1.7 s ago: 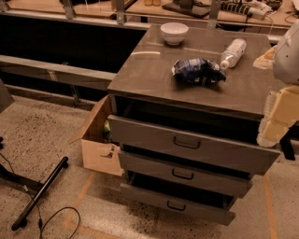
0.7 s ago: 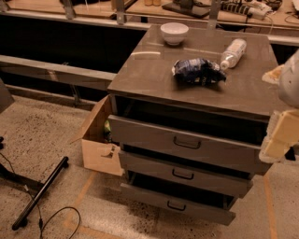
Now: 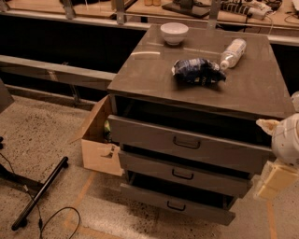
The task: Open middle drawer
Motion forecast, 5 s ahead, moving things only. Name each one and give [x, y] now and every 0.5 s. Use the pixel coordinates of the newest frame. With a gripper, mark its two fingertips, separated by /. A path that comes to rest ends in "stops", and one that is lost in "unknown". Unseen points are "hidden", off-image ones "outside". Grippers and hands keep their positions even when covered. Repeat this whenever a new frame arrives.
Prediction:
robot gripper: [256, 122]/[257, 197] [242, 147]/[247, 219] [236, 159]/[242, 229] [233, 167]/[239, 234] [228, 177]/[233, 237] [218, 181]/[225, 237] [213, 180]/[218, 235] [211, 174]/[212, 226] [207, 169]/[207, 218] [204, 168]/[203, 211] [202, 168]/[200, 199]

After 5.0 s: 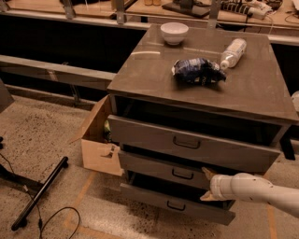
gray drawer with black handle: [184, 171] [183, 175] [182, 178] [182, 179] [182, 181] stops
robot gripper: [202, 168]/[200, 199] [201, 174]/[200, 190] [201, 178]/[200, 190] [201, 182]/[201, 194] [202, 185]/[202, 196] [203, 187]/[202, 199] [208, 187]/[213, 219] [214, 187]/[224, 237] [216, 192]/[222, 230] [216, 195]/[218, 216] [215, 198]/[215, 202]

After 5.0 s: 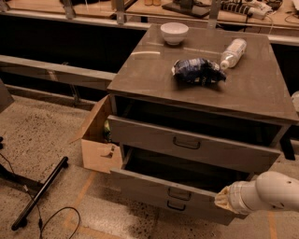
gray drawer with black handle: [181, 182] [181, 182] [181, 183] [180, 186] [180, 188] [178, 196] [177, 200] stops
robot gripper: [215, 198]/[215, 202] [213, 189]/[213, 193] [212, 188]/[212, 193] [211, 192]/[211, 196] [211, 195]/[211, 200] [213, 219]/[213, 223] [217, 232]/[217, 235] [214, 237]/[215, 237] [207, 232]/[208, 235] [204, 225]/[205, 230] [201, 218]/[203, 223]

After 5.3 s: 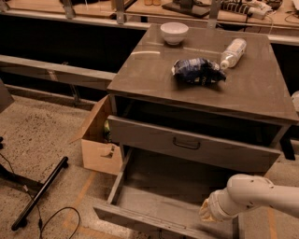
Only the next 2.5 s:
gray drawer with black handle: [176, 201] [176, 202] [176, 204] [175, 206] [174, 210] [174, 210]
robot gripper: [199, 213]/[201, 218] [203, 222]/[205, 227] [206, 232]/[207, 237] [208, 234]/[209, 237] [212, 237]/[213, 237] [218, 232]/[219, 236]

